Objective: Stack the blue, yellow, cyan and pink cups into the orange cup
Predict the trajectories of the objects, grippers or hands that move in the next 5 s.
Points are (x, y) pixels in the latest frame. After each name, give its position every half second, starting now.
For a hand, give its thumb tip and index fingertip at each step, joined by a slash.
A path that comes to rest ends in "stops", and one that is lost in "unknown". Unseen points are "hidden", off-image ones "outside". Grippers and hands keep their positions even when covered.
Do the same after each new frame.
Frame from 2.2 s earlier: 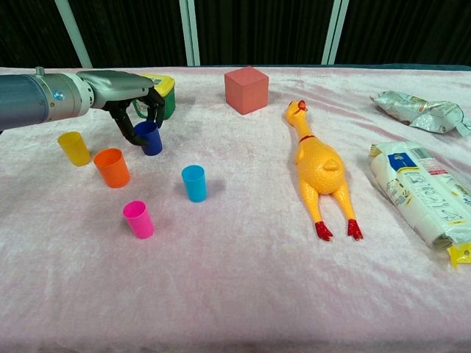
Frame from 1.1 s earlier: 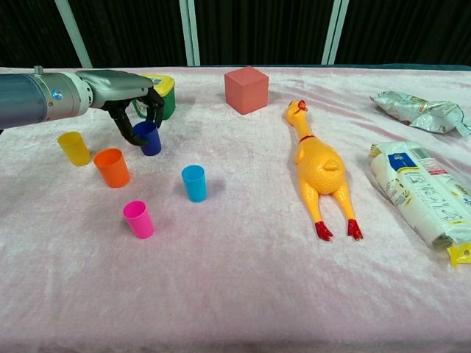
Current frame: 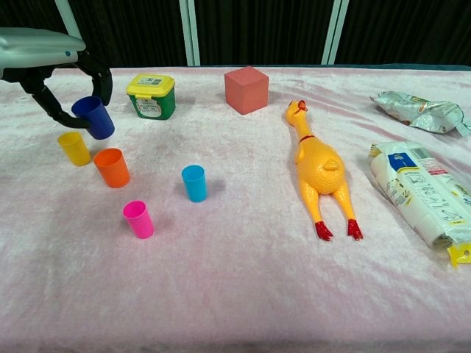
dark blue cup: (93, 118) (101, 136) (109, 154) (113, 166) stops
yellow cup: (74, 149) (74, 149) (74, 149) (74, 149) (74, 149) (74, 149) (74, 149) (74, 149) (72, 146) (77, 129) (92, 124)
robot hand: (88, 125)/(96, 98) (96, 143)/(105, 117) (100, 158)/(117, 130) (108, 158)/(136, 125) (122, 136)/(148, 102) (89, 130)/(111, 100) (58, 146)/(78, 118) (59, 158)/(73, 131) (61, 155)/(68, 131) (67, 135)/(71, 113) (81, 131)/(87, 107)

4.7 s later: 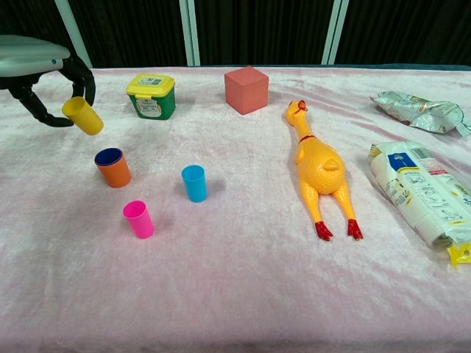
yellow cup: (82, 115) (101, 131) (105, 143) (111, 159) (113, 165) stops
cyan cup: (194, 183) (194, 183) (194, 183) (194, 183) (194, 183) (194, 183) (194, 183) (196, 183) (190, 176) (162, 137) (109, 119)
robot hand: (72, 123)/(77, 99) (89, 138)/(96, 113) (93, 150)/(101, 126) (98, 148)/(121, 114) (135, 156)/(167, 118) (171, 175)/(199, 140) (177, 187)/(197, 159) (185, 188)/(196, 165) (180, 181)/(186, 159) (153, 143)/(156, 120) (99, 126)/(102, 101)

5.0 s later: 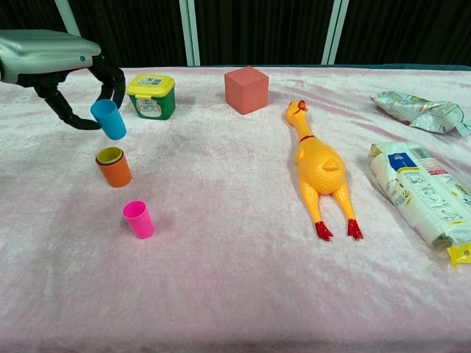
cyan cup: (109, 119) (110, 136) (109, 147) (113, 161) (114, 164) hidden hidden hidden (114, 164) stops
pink cup: (138, 219) (138, 219) (138, 219) (138, 219) (138, 219) (138, 219) (141, 219) (136, 193) (107, 136) (95, 135) (105, 143)
robot hand: (99, 126)/(102, 101) (101, 142)/(104, 118) (98, 153)/(102, 130) (97, 158)/(124, 121) (105, 183)/(144, 141) (112, 215)/(147, 180) (123, 221)/(144, 195) (125, 196)/(132, 175) (96, 139)/(99, 117) (85, 137)/(85, 117) (95, 146)/(96, 126)

